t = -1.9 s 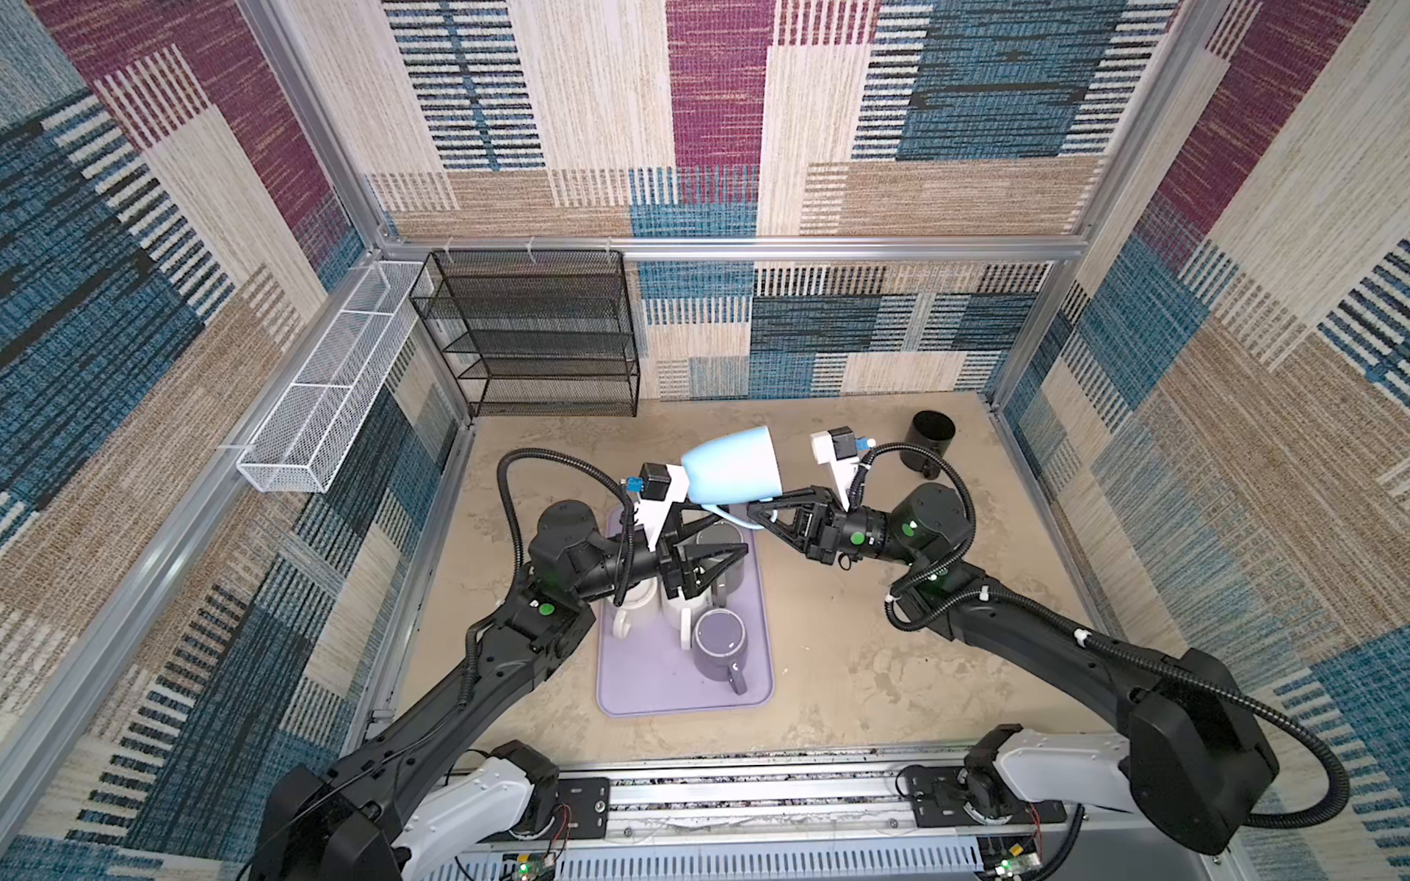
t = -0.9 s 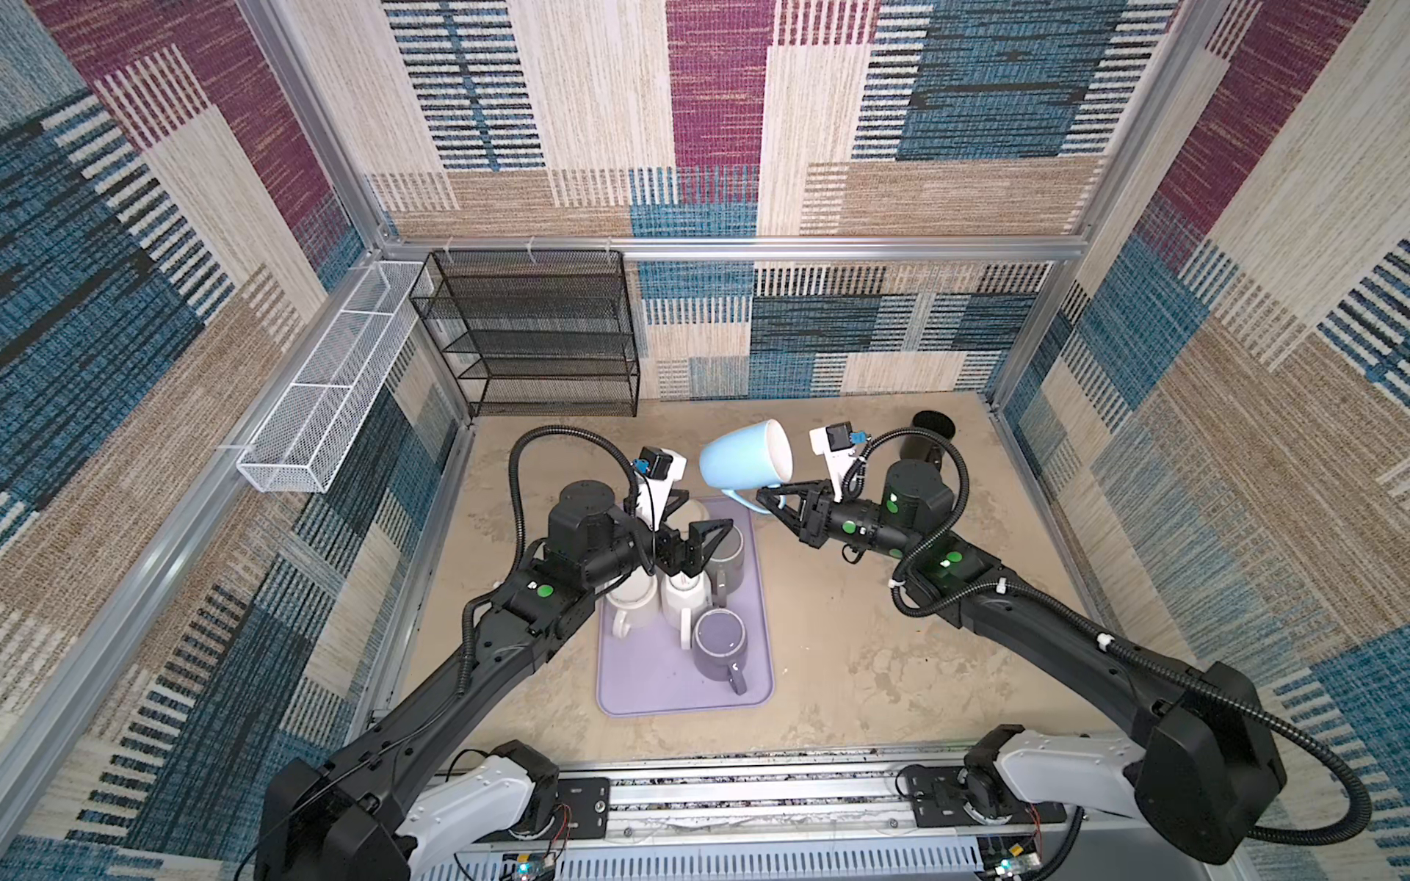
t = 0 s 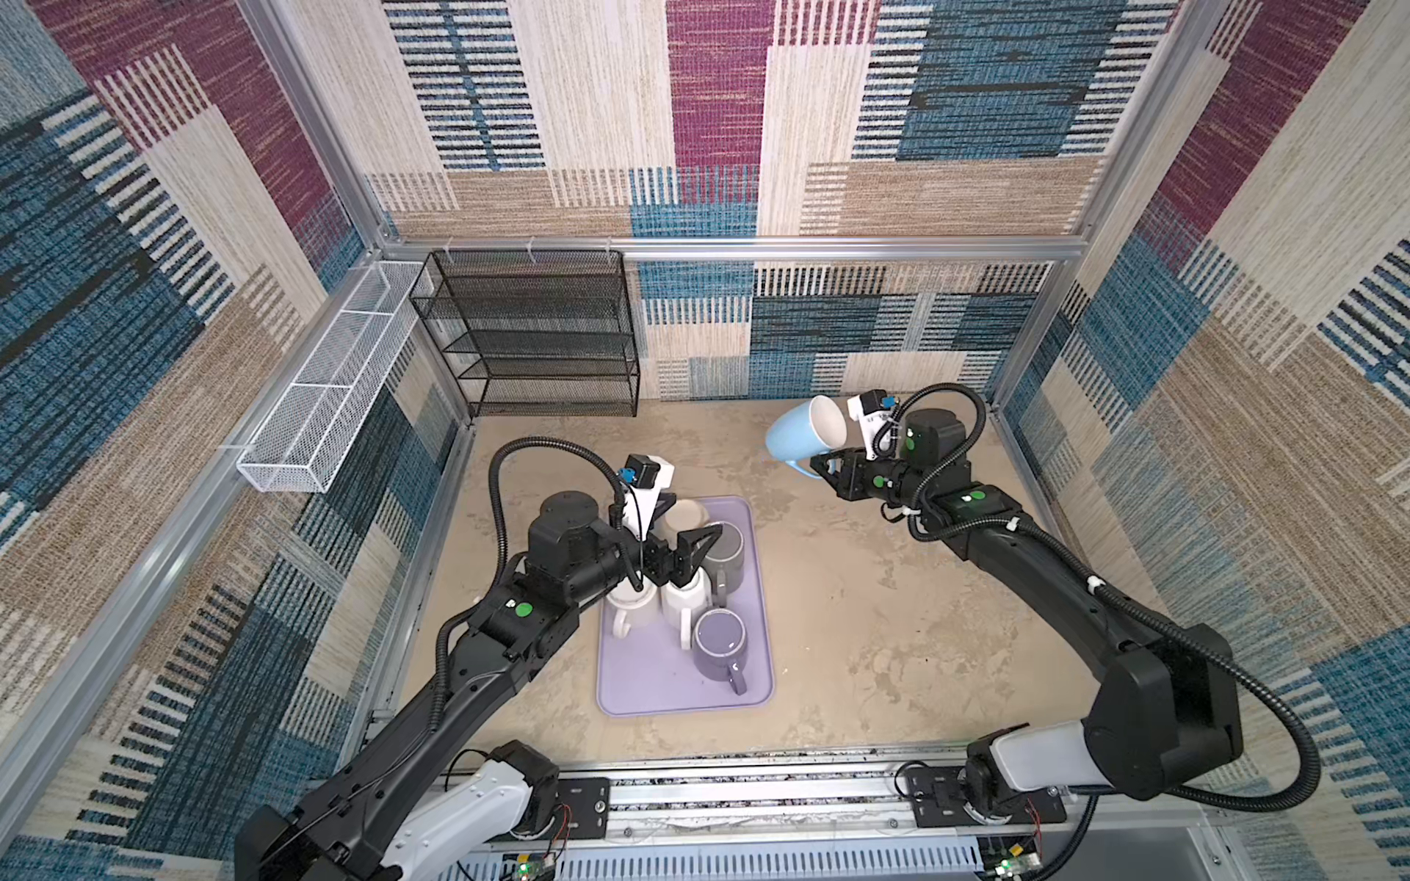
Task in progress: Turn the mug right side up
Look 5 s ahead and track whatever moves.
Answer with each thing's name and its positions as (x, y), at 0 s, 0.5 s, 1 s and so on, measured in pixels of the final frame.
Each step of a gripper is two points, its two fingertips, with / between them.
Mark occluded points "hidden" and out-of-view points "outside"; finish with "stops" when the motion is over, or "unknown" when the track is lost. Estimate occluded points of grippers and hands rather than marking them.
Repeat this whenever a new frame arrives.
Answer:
light blue mug: (806, 432) (835, 431) (853, 429) (864, 428) (879, 430) (886, 432) stops
robot's right gripper: (811, 461)/(816, 461) (837, 459)/(843, 459) (857, 454)/(863, 454) (868, 451)/(875, 451) (880, 451)/(887, 451) (890, 450)/(897, 450) (889, 451)/(896, 451) (887, 456)/(894, 456) (887, 457)/(894, 457) (882, 460)/(902, 460) (884, 452)/(913, 451)

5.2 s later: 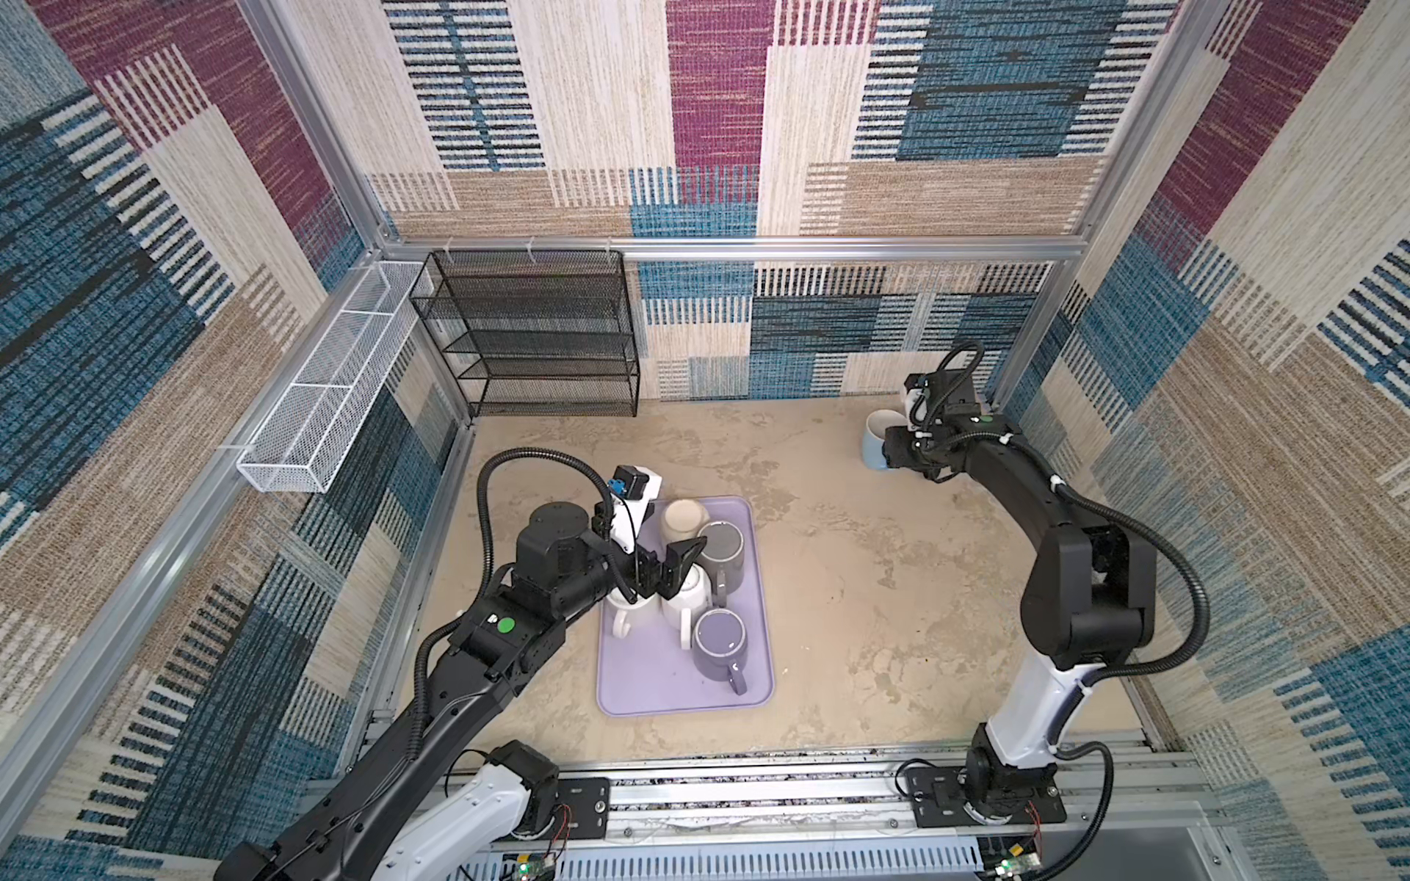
robot's left gripper: (656, 509)/(705, 540) (644, 516)/(696, 544) (616, 539)/(672, 552) (588, 572)/(643, 576) (597, 605)/(648, 606) (604, 610)/(652, 610) (611, 605)/(655, 605) (614, 603)/(656, 602) (613, 607)/(646, 607) stops
robot's right gripper: (884, 450)/(912, 450) (855, 468)/(879, 467) (829, 477)/(851, 475) (826, 487)/(847, 486) stops

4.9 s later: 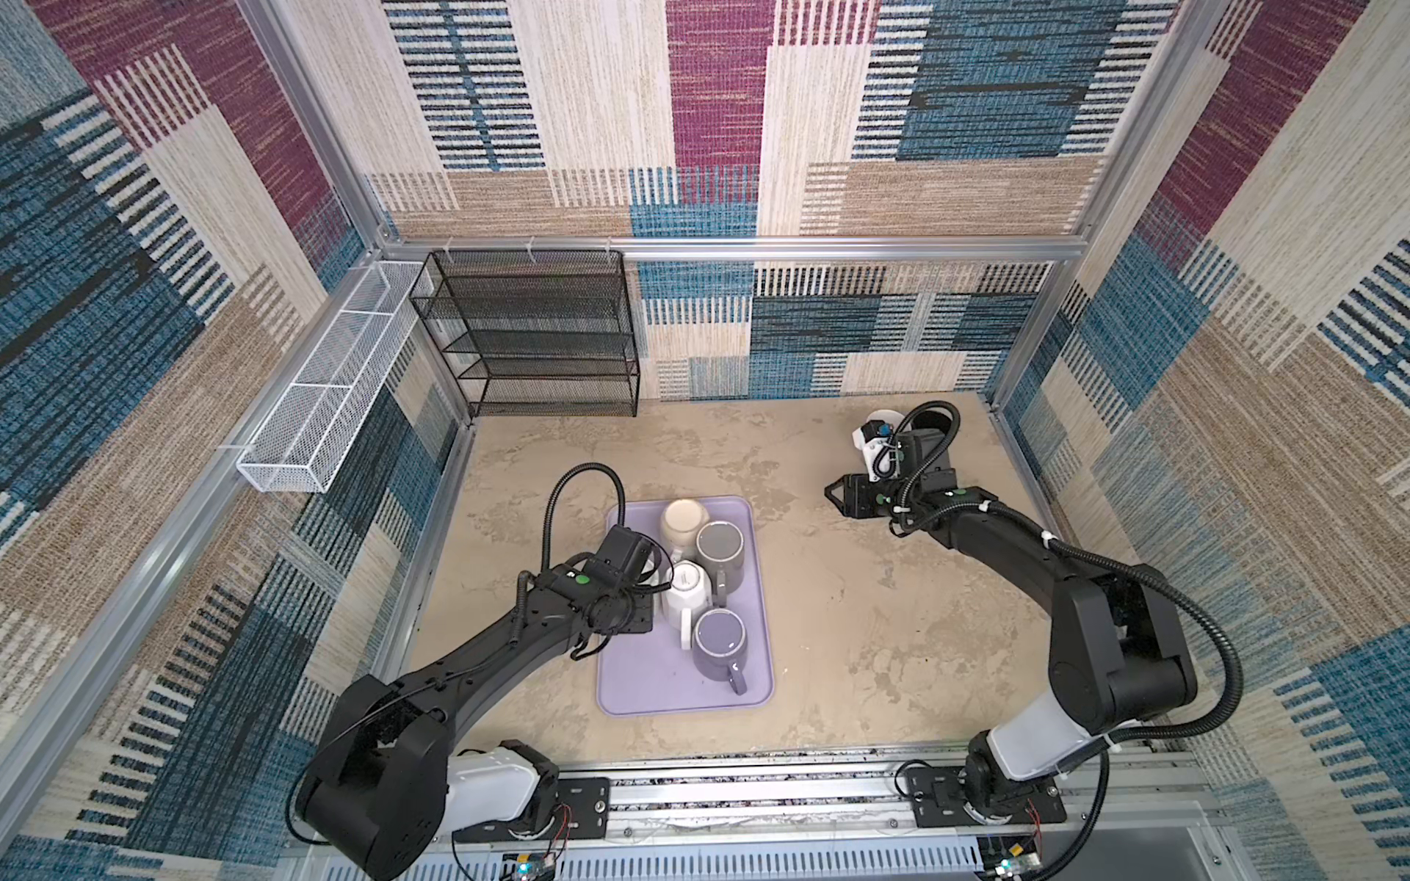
white mug with red interior: (632, 597) hidden hidden hidden hidden hidden hidden (632, 566) (621, 546) (624, 526) (639, 509)
robot's left gripper: (620, 612)/(643, 612) (623, 609)/(643, 609) (623, 611)/(640, 611) (624, 611)/(637, 611) (624, 610)/(636, 610) (624, 609)/(632, 609) (623, 607)/(632, 607) (621, 596)/(629, 596) (608, 576)/(616, 575) (615, 554)/(623, 554) (642, 541)/(650, 541)

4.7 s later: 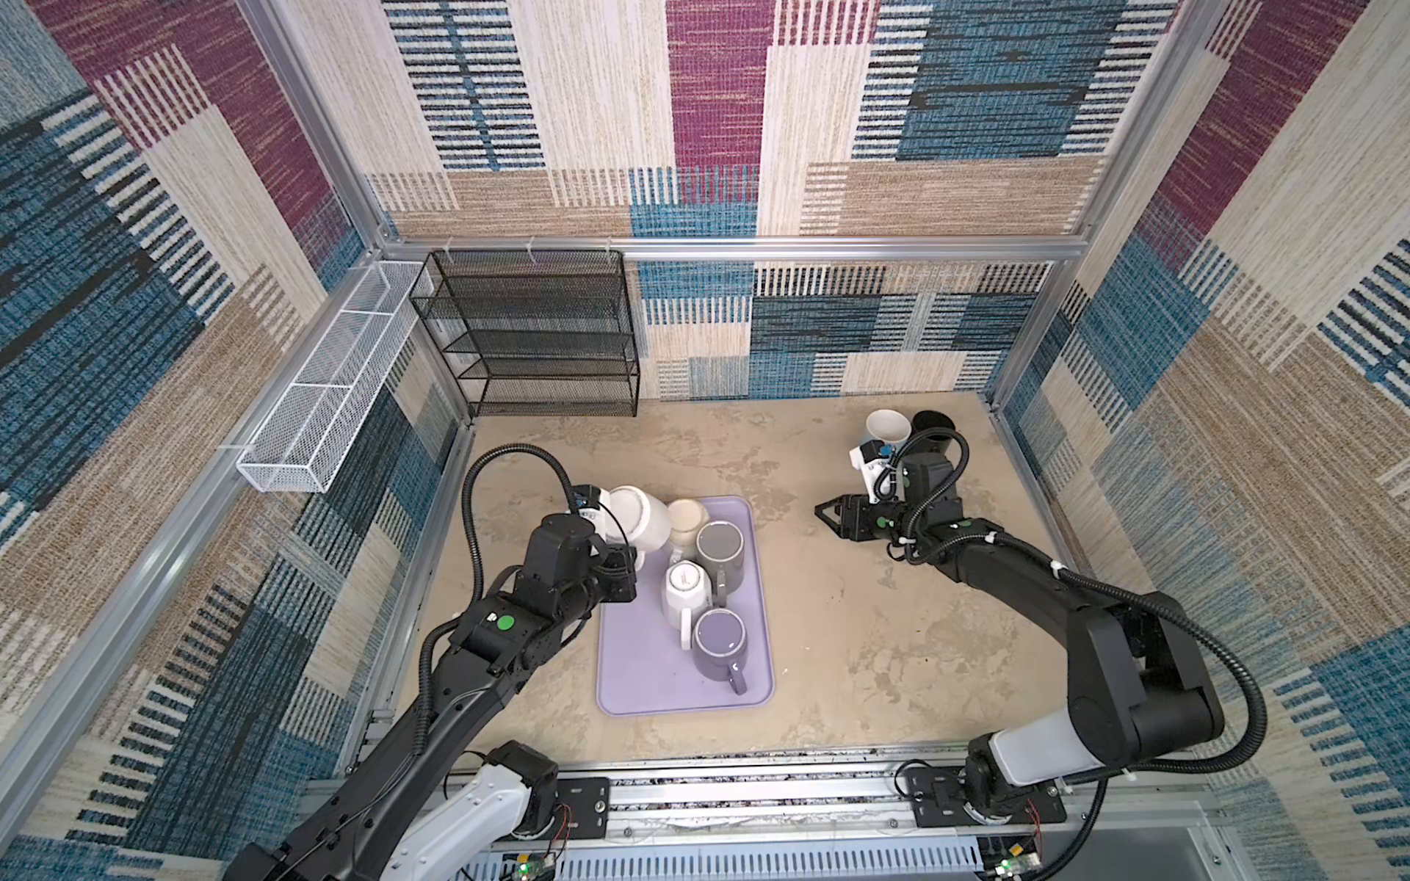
white mug with red interior: (632, 522) (642, 503) (652, 483) (668, 466) (680, 455) (679, 450) stops
robot's left gripper: (626, 552)/(634, 551) (648, 534)/(655, 534) (652, 515)/(657, 514) (663, 499)/(667, 498) (673, 489)/(675, 489) (672, 485)/(674, 485) (672, 486)/(673, 487) (670, 487)/(671, 489) (668, 490)/(669, 492) (663, 504)/(666, 507) (661, 500)/(674, 509)
robot's right gripper: (815, 511)/(834, 510) (802, 509)/(817, 508) (780, 502)/(789, 500) (753, 501)/(757, 497) (719, 495)/(719, 491) (704, 492)/(702, 488) (691, 488)/(688, 484) (680, 488)/(677, 485) stops

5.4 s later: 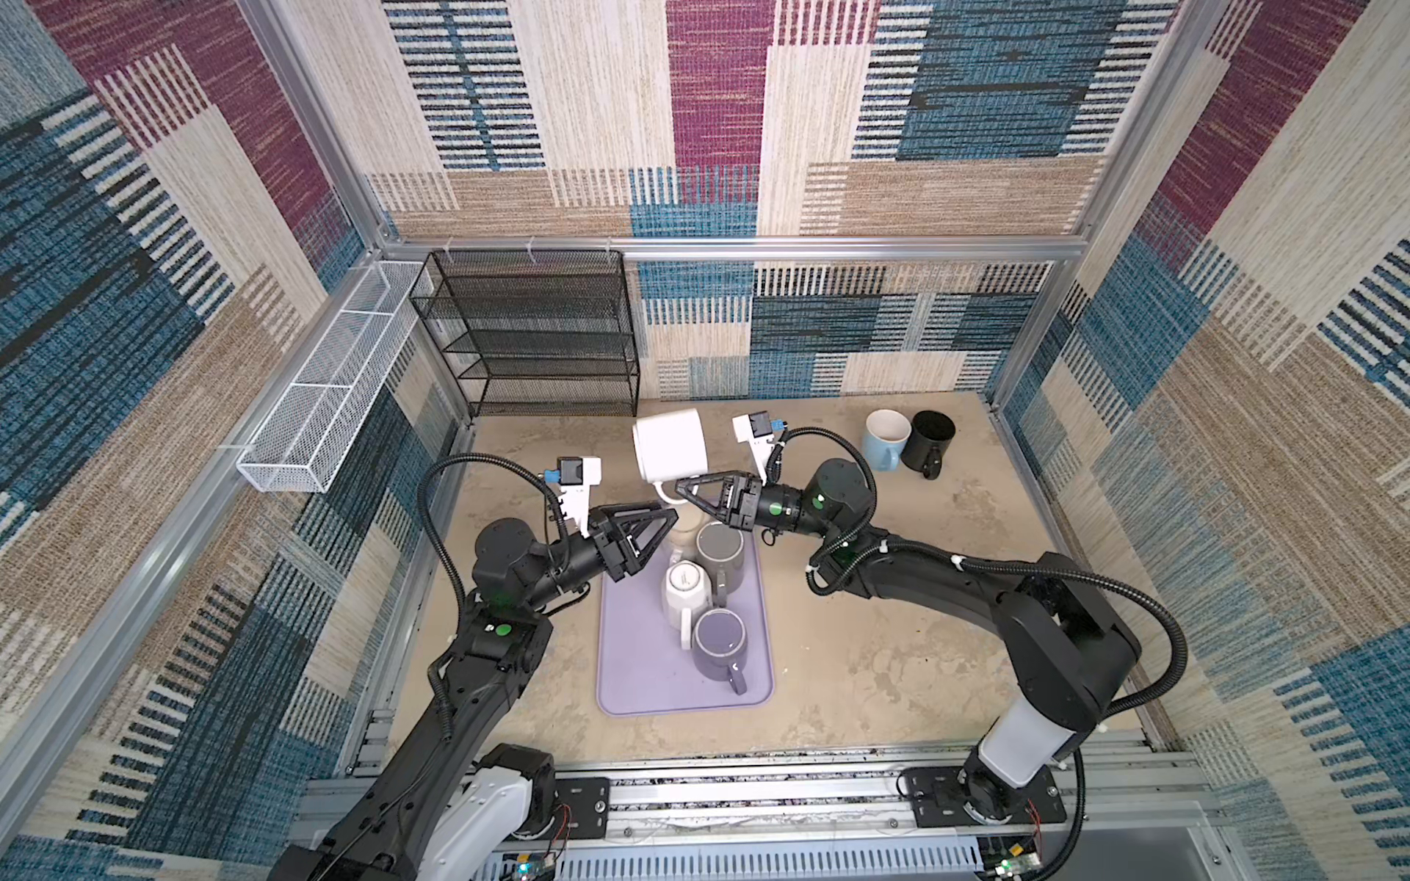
white mug with red interior: (670, 449) (705, 427) (754, 412) (798, 412) (822, 415) (833, 423) (837, 434) (836, 439) stops
robot's left gripper: (659, 505)/(675, 514) (651, 511)/(671, 516) (636, 518)/(659, 517) (629, 521)/(654, 519) (623, 530)/(650, 529) stops
robot's right gripper: (678, 484)/(678, 483) (707, 463)/(709, 462) (755, 444)/(760, 444) (799, 444)/(805, 444) (825, 443)/(832, 443) (834, 449)/(841, 449) (841, 453)/(848, 453) (839, 461)/(846, 461) stops

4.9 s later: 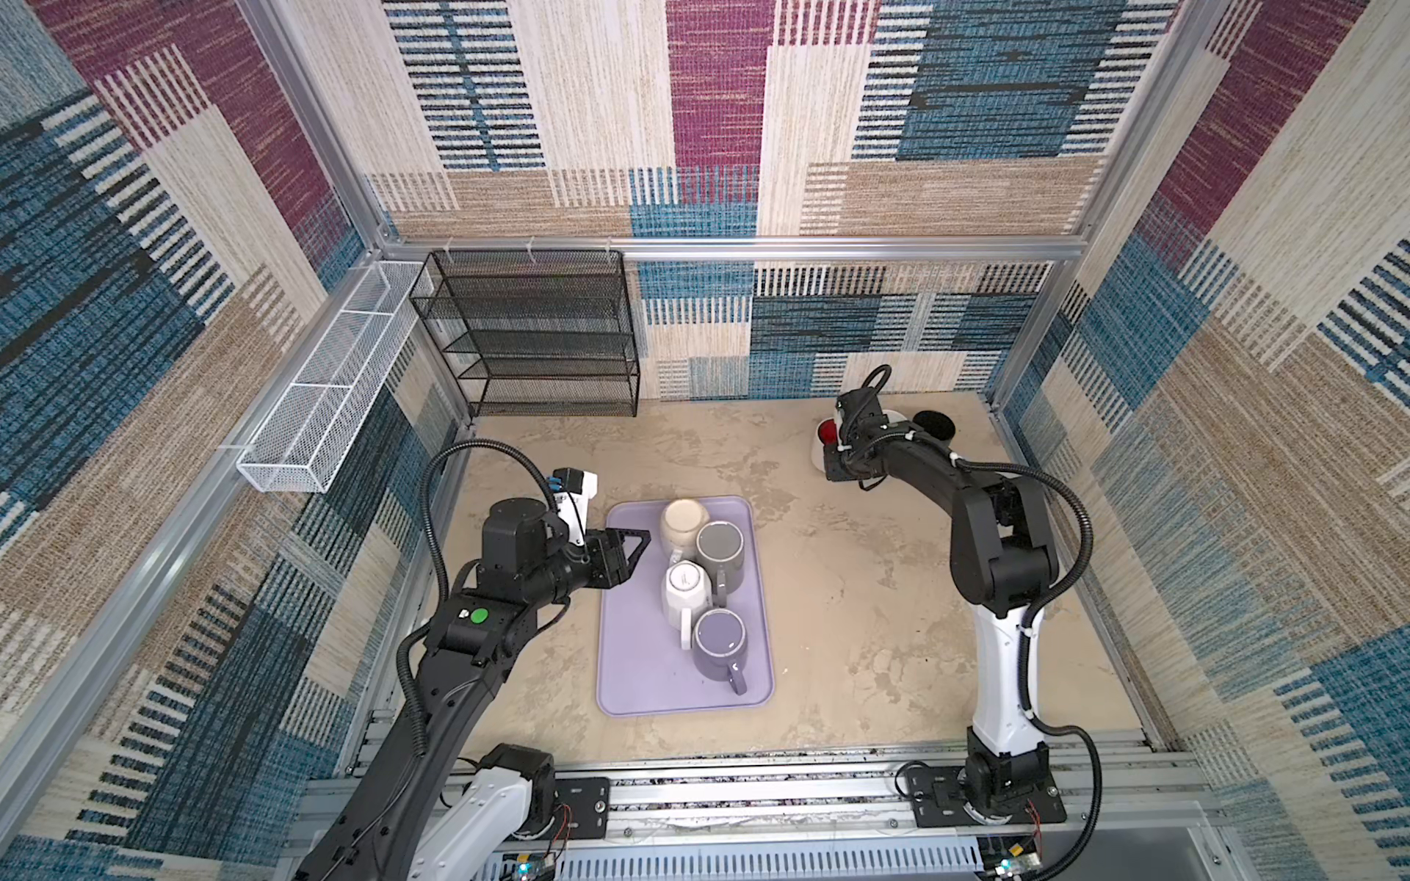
robot's left gripper: (622, 536)/(649, 536) (622, 537)/(649, 537) (623, 537)/(649, 537) (624, 545)/(649, 544) (633, 564)/(656, 560) (650, 585)/(675, 583) (655, 605)/(683, 605) (655, 617)/(684, 617) stops
robot's right gripper: (837, 468)/(847, 467) (835, 462)/(850, 461) (839, 451)/(856, 450) (835, 445)/(851, 443) (824, 450)/(838, 446) (812, 457)/(825, 453) (808, 461)/(821, 456) (804, 466)/(816, 461) stops

